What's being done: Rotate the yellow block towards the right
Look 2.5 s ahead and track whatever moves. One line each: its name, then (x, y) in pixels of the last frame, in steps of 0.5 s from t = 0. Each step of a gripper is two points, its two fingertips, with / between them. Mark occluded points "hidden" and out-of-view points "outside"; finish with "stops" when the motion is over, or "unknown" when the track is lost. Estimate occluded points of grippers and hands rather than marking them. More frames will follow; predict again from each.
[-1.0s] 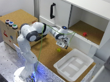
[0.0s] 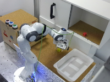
yellow block: (59, 50) (59, 50) (59, 50) (59, 49) (59, 48) (58, 48)
gripper: (63, 49)/(58, 47) (63, 49)/(57, 47) (61, 48)/(59, 47) (62, 48)/(60, 47) (61, 47)/(59, 46) (60, 46)/(59, 45)

